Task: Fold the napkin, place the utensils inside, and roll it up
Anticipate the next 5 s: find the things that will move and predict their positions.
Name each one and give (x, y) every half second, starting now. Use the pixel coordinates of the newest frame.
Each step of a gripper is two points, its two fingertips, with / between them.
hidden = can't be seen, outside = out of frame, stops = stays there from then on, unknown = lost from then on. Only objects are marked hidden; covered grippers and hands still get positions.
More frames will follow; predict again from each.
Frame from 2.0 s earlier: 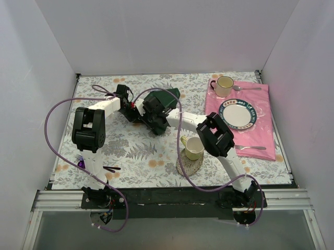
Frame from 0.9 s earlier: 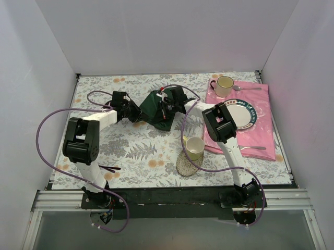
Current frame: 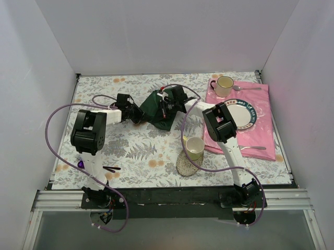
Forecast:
robot's left gripper: (150, 119)/(151, 118) (152, 116)/(152, 116) (152, 116)/(152, 115) (152, 116)/(152, 116) (151, 116)/(152, 115) (151, 116)/(152, 116) (151, 116)/(151, 115) (140, 109)/(145, 105) (144, 123)/(149, 116) (146, 126)/(151, 118) (149, 122)/(150, 121)
robot's right gripper: (152, 122)/(152, 122) (153, 118)/(155, 118) (152, 117)/(159, 112) (151, 125)/(156, 117) (151, 124)/(156, 115) (153, 122)/(158, 113) (156, 118)/(156, 117) (154, 117)/(154, 117) (154, 122)/(154, 122) stops

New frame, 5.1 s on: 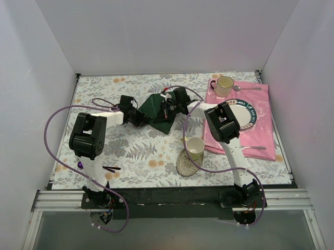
dark green napkin: (160, 112) (162, 112) (164, 111) (164, 112) (164, 112) (161, 112) (158, 114) (159, 117) (161, 119) stops
robot's left gripper: (149, 122)/(150, 121) (149, 121)/(150, 120) (149, 123)/(150, 121) (150, 123)/(151, 121) (149, 124)/(150, 122) (146, 126)/(149, 122) (139, 127)/(147, 117) (143, 126)/(145, 123) (145, 122)/(146, 121) (145, 125)/(146, 124) (145, 126)/(146, 124)
robot's right gripper: (154, 123)/(154, 123) (154, 119)/(159, 117) (147, 126)/(151, 120) (153, 130)/(156, 124) (152, 128)/(156, 122) (151, 124)/(151, 124) (150, 125)/(150, 125) (150, 128)/(150, 128) (148, 126)/(154, 121) (146, 131)/(152, 124) (150, 129)/(150, 129)

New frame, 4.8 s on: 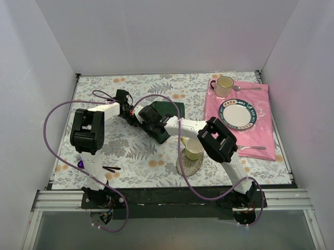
robot's left gripper: (146, 126)/(147, 124) (141, 127)/(146, 121) (141, 128)/(148, 121) (147, 125)/(149, 123) (147, 126)/(148, 124) (146, 128)/(148, 127) (138, 132)/(147, 123) (144, 130)/(151, 122) (147, 127)/(148, 125) (147, 128)/(148, 127) (145, 130)/(149, 126)

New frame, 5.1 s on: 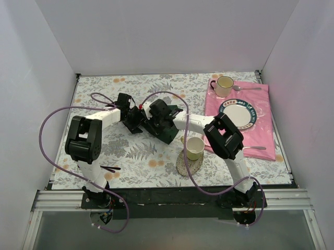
dark green napkin: (163, 123) (163, 122) (164, 126) (164, 127) (164, 126) (164, 126) (164, 127) (164, 128) (164, 130) (163, 129) (163, 127)
robot's left gripper: (142, 131)/(149, 124) (141, 133)/(150, 123) (147, 126)/(148, 125) (146, 128)/(147, 127) (146, 129)/(147, 127) (141, 130)/(148, 123) (144, 129)/(153, 121) (149, 126)/(150, 125) (148, 129)/(149, 128) (147, 130)/(148, 128) (139, 132)/(150, 120)
robot's right gripper: (153, 131)/(153, 131) (153, 130)/(153, 130) (152, 133)/(152, 133) (151, 134)/(158, 127) (151, 135)/(156, 129) (154, 130)/(154, 130) (155, 133)/(155, 133) (152, 133)/(155, 133) (147, 137)/(156, 128) (154, 134)/(155, 133) (153, 130)/(154, 130)

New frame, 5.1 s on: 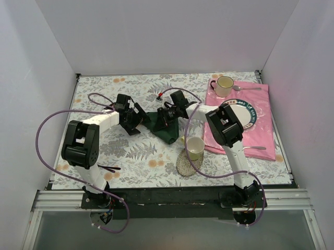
robot's left gripper: (140, 132)/(151, 120) (146, 129)/(151, 125) (146, 129)/(150, 126) (141, 131)/(151, 122) (143, 131)/(153, 123) (146, 131)/(150, 127) (145, 131)/(150, 127) (140, 132)/(151, 122) (145, 132)/(153, 126) stops
robot's right gripper: (153, 130)/(154, 130) (153, 133)/(155, 133) (150, 136)/(158, 128) (155, 133)/(156, 132) (153, 132)/(154, 132) (150, 133)/(155, 131) (151, 137)/(159, 129) (155, 134)/(157, 132) (153, 134)/(154, 134) (150, 135)/(158, 129) (155, 135)/(160, 130)

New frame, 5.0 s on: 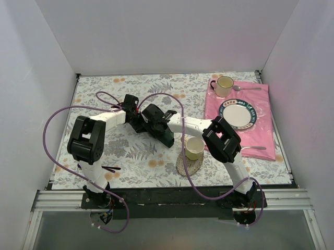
robot's left gripper: (146, 131)/(151, 126) (143, 132)/(153, 123) (147, 129)/(151, 126) (147, 129)/(151, 126) (142, 129)/(153, 121) (146, 130)/(155, 123) (148, 129)/(153, 125) (148, 129)/(153, 126) (145, 129)/(156, 121) stops
robot's right gripper: (155, 134)/(159, 130) (156, 132)/(156, 131) (155, 134)/(157, 134) (151, 138)/(159, 129) (155, 132)/(157, 130) (160, 130)/(161, 130) (157, 131)/(163, 128) (155, 137)/(164, 127) (158, 134)/(160, 132) (160, 130)/(161, 130) (157, 131)/(160, 132)

